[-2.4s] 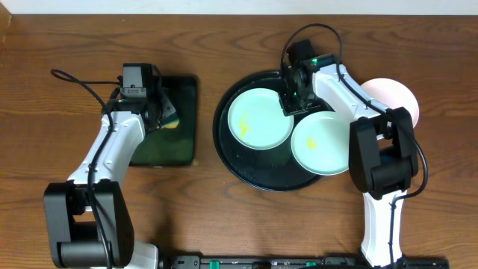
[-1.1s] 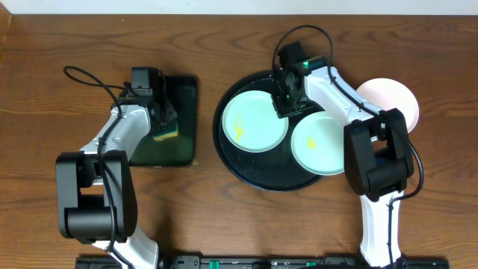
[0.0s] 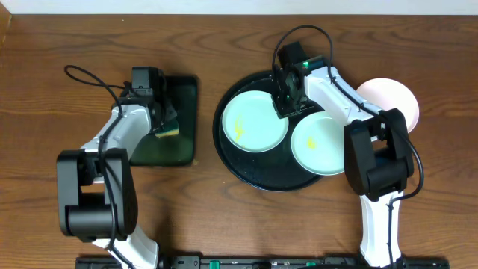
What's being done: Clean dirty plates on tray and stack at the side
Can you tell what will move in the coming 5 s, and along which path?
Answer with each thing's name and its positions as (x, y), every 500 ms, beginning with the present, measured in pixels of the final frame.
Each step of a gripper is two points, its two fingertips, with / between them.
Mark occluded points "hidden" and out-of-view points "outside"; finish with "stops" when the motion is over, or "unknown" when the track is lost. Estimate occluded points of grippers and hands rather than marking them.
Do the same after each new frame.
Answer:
green and yellow sponge: (165, 121) (163, 114) (164, 121) (196, 123) (228, 124) (253, 125) (247, 122) (243, 115) (248, 115) (249, 122) (223, 125)
robot's left gripper: (163, 108)/(165, 107) (161, 102)/(163, 101) (162, 108)/(164, 107) (171, 90)/(173, 89) (240, 108)/(242, 107) (258, 110)/(259, 109) (251, 111)/(253, 110) (231, 107)/(233, 106) (254, 100)/(256, 100) (250, 113)/(252, 112) (221, 100)/(223, 100)

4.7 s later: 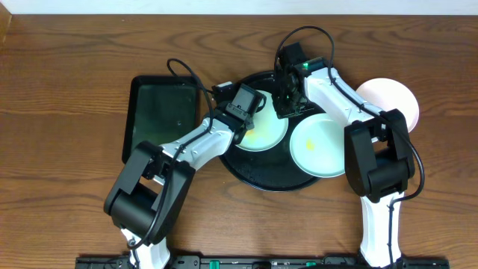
green and yellow sponge: (243, 123) (209, 127) (155, 124) (140, 124) stops
pale green plate: (255, 120) (260, 112) (272, 94) (274, 78) (286, 83) (322, 92) (363, 97) (398, 105) (392, 106) (387, 107) (385, 107)
robot's left gripper: (236, 112)/(238, 112) (211, 88)/(213, 88) (137, 102)/(139, 100) (121, 110)/(123, 108) (123, 109)/(125, 108) stops
robot's right gripper: (286, 114)/(286, 114) (288, 109)/(288, 109) (301, 75)/(301, 75) (282, 63)/(282, 63) (283, 70)/(283, 70) (342, 82)/(342, 82) (426, 108)/(426, 108) (431, 113)/(434, 114) (387, 96)/(409, 108) (339, 130)/(376, 134) (350, 145)/(379, 149)

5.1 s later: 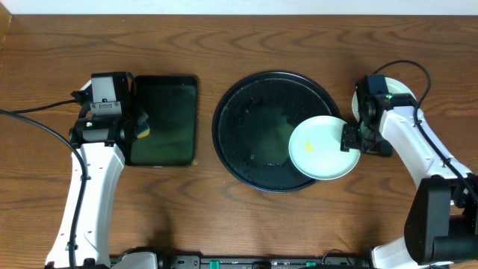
green and yellow sponge: (137, 123) (137, 123) (138, 123) (140, 122) (140, 122) (143, 122) (150, 122) (159, 121) (154, 101) (192, 108) (220, 117)
pale green plate: (324, 148) (324, 148) (309, 141) (294, 134) (294, 134) (288, 130) (279, 128) (270, 126) (262, 125) stops
robot's left gripper: (126, 109)/(127, 107) (125, 109)/(127, 107) (127, 107)/(129, 106) (129, 107)/(131, 105) (129, 106)/(131, 105) (131, 107)/(133, 106) (157, 104)/(159, 103) (162, 109)/(163, 108) (149, 83)/(151, 82) (192, 101)/(194, 100) (247, 108)/(248, 107)
robot's right gripper: (349, 148)/(375, 152) (357, 149)/(360, 150) (336, 131)/(336, 131) (310, 116)/(316, 117) (320, 126)/(332, 127) (319, 126)/(319, 126) (298, 121)/(298, 121) (297, 122)/(297, 122) (293, 122)/(293, 122) stops

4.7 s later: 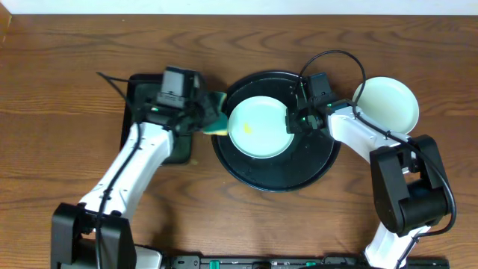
green and yellow sponge: (213, 114) (225, 118) (237, 122) (248, 126) (256, 128) (255, 128) (230, 129) (194, 133) (163, 135) (131, 137) (142, 132)
pale green plate: (261, 127) (261, 127) (260, 126) (259, 126) (259, 126) (259, 126) (262, 126) (270, 117) (283, 98) (297, 78) (312, 104)
robot's left gripper: (217, 104)/(218, 104) (261, 111)/(263, 110) (258, 119)/(260, 118) (235, 105)/(237, 104) (260, 111)/(261, 110) (252, 120)/(253, 119) (224, 91)/(226, 90) (167, 93)/(169, 92) (127, 117)/(128, 116) (122, 121)/(124, 119) (136, 113)/(138, 112)
robot's right gripper: (292, 123)/(292, 123) (291, 122)/(291, 122) (291, 122)/(291, 122) (289, 123)/(289, 123) (289, 123)/(289, 123) (289, 123)/(289, 123) (289, 123)/(289, 123) (304, 93)/(304, 93) (302, 66)/(302, 66) (302, 63)/(302, 63) (330, 82)/(330, 82)

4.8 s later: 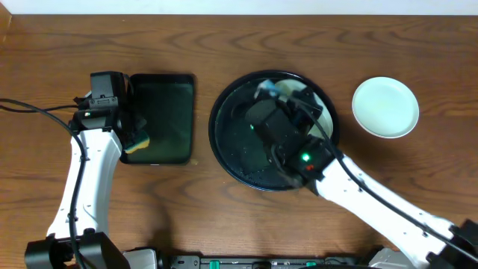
green and yellow sponge: (134, 137) (154, 125) (160, 120) stops
pale green plate: (302, 112) (328, 92) (358, 89) (368, 90) (391, 106) (386, 107) stops
robot's left gripper: (127, 120)/(129, 119) (153, 110)/(155, 108) (156, 107)/(162, 104) (150, 102)/(163, 93) (134, 89)/(158, 75) (135, 94)/(159, 79) stops
robot's right gripper: (311, 90)/(311, 90) (362, 80)/(362, 80) (398, 90)/(398, 90) (404, 94)/(404, 94) (425, 120)/(425, 120) (415, 110)/(430, 125) (411, 114)/(438, 141) (372, 149)/(405, 172) (373, 155)/(406, 178) (341, 156)/(375, 162) (333, 161)/(365, 156)

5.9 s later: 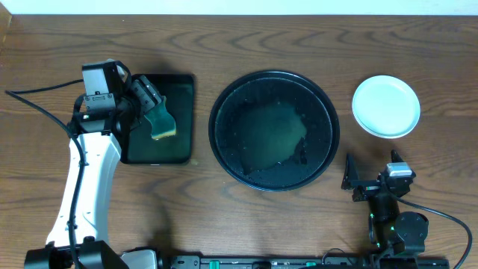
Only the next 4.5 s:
robot's left gripper: (135, 94)/(159, 79) (135, 94)/(159, 79) (135, 94)/(159, 79) (120, 123)/(150, 113) (119, 153)/(152, 149) (125, 151)/(158, 149) (131, 148)/(164, 148) (130, 148)/(164, 149) (128, 149)/(161, 148) (127, 149)/(160, 148)

